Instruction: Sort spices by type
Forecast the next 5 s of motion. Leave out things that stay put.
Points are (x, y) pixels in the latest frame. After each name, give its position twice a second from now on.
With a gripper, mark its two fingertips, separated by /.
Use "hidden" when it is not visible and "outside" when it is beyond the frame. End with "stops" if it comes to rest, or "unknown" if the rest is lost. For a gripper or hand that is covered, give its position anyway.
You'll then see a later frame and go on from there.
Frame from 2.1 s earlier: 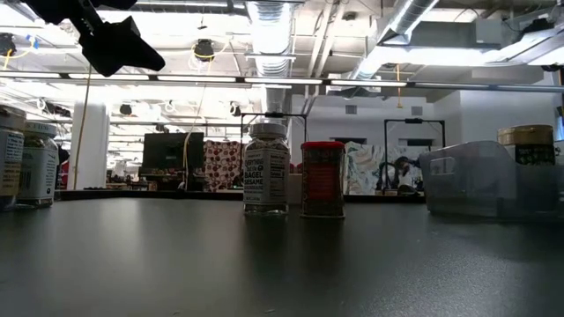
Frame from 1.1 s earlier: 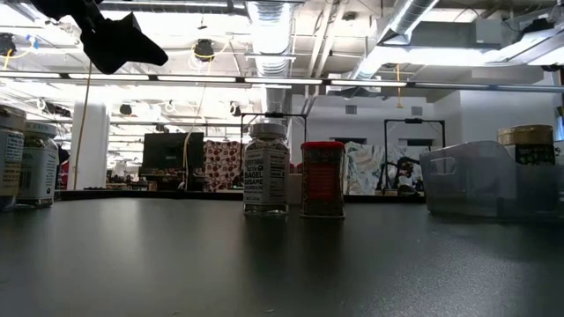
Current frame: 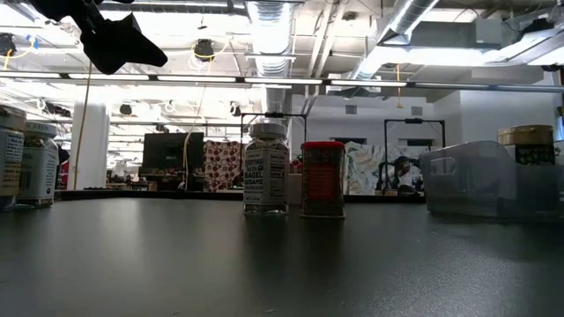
robot's left gripper: (165, 58)/(136, 3) (164, 58)/(136, 4) (164, 58)/(136, 3) (164, 58)/(136, 3) (164, 58)/(136, 3) (164, 58)/(136, 3) (163, 64)/(143, 7) (151, 68)/(148, 31) (174, 73)/(183, 45) (178, 79)/(192, 53) (178, 80)/(194, 55)
robot's right gripper: outside outside outside outside outside outside outside outside/(428, 14) (408, 126)/(391, 129) (372, 120)/(347, 118) (366, 123)/(317, 108)

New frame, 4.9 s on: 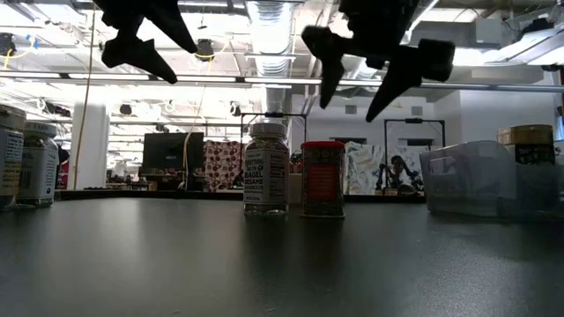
red-lidded spice tin: (323, 180) (323, 180) (326, 180) (331, 156) (321, 98) (292, 123) (297, 147) (300, 162) (304, 175) (305, 180) (305, 180)
robot's left gripper: (178, 80)/(194, 55) (179, 80)/(195, 55) (179, 80)/(194, 56) (177, 82)/(191, 58) (179, 86)/(194, 63) (181, 92)/(195, 74) (176, 95)/(189, 80) stops
robot's right gripper: (368, 119)/(321, 106) (353, 146)/(303, 130) (350, 167)/(300, 153) (364, 166)/(327, 161) (335, 87)/(323, 89) (293, 127)/(288, 126) (296, 147)/(295, 146) (305, 167)/(304, 167) (306, 167)/(306, 167) (307, 167)/(308, 167) (307, 151)/(308, 152)

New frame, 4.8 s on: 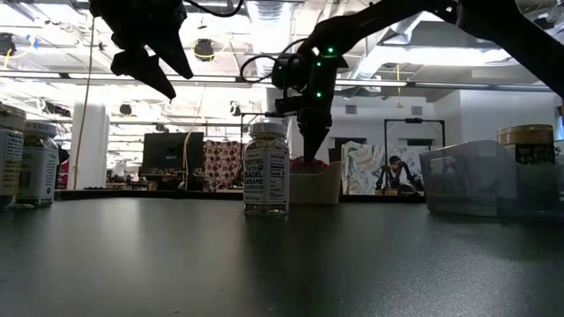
gold-lidded spice jar: (4, 158) (4, 158) (4, 158) (4, 158) (4, 158) (4, 158) (4, 158) (4, 158) (4, 158) (14, 155) (71, 154)
robot's left gripper: (177, 96)/(190, 80) (177, 95)/(189, 81) (175, 96)/(186, 79) (149, 88)/(162, 73) (26, 60)/(68, 55) (11, 56)/(53, 51) outside/(23, 78) outside/(23, 102) outside/(7, 135) outside/(9, 138) (22, 140)/(74, 135)
robot's right gripper: (306, 163)/(307, 163) (318, 119)/(325, 126) (324, 64)/(332, 73) (346, 91)/(361, 109) (340, 86)/(350, 106) (337, 83)/(345, 102) stops

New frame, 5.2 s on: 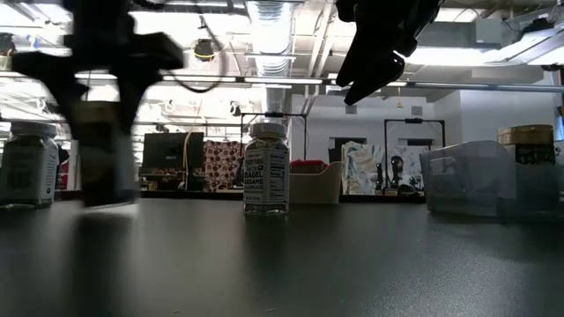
gold-lidded spice jar: (104, 154) (189, 153) (211, 168) (211, 169) (203, 169) (206, 169) stops
robot's left gripper: (74, 138)/(118, 135) (176, 138)/(208, 135) (190, 155)/(223, 154) (189, 156)/(226, 157) (171, 148)/(212, 151) (185, 108)/(213, 96) (181, 82)/(174, 65) (142, 73)/(119, 48) (122, 63)/(98, 30) (121, 68)/(97, 36) (121, 67)/(97, 36)
robot's right gripper: (338, 83)/(346, 102) (339, 80)/(347, 101) (340, 81)/(348, 102) (340, 81)/(348, 102) (340, 82)/(348, 102) (301, 58)/(319, 87) (253, 20)/(277, 58) (201, 66)/(237, 88) (196, 112)/(235, 127) (190, 130)/(230, 143) (190, 140)/(229, 150)

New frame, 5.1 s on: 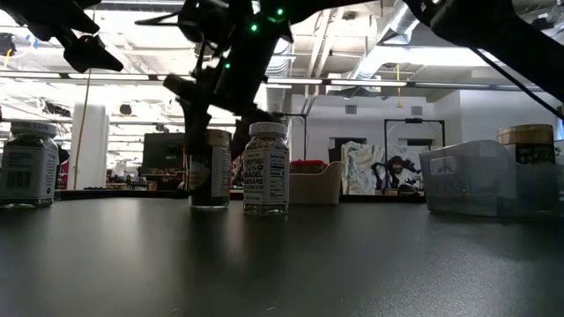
gold-lidded spice jar: (210, 170) (216, 170) (260, 96) (352, 75) (454, 73) (483, 119) (480, 165) (475, 170) stops
robot's right gripper: (192, 150)/(231, 159) (198, 151)/(231, 157) (240, 87)/(265, 93) (347, 42)/(360, 50) (448, 43)/(452, 59) (478, 100)/(474, 108) (469, 144)/(468, 148) (459, 149)/(460, 156) (463, 151)/(460, 156) (466, 146)/(461, 150) (457, 140)/(453, 147)

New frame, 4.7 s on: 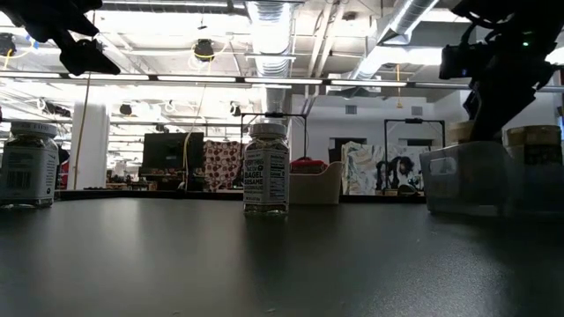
robot's right gripper: (468, 147)/(463, 151) (463, 144)/(458, 149) (468, 150)/(464, 154) (468, 150)/(462, 155) (453, 99)/(451, 115) (383, 54)/(387, 82) (291, 69)/(316, 89) (234, 91)/(270, 106) (243, 120)/(280, 130) (255, 142)/(293, 149) (250, 146)/(283, 155)

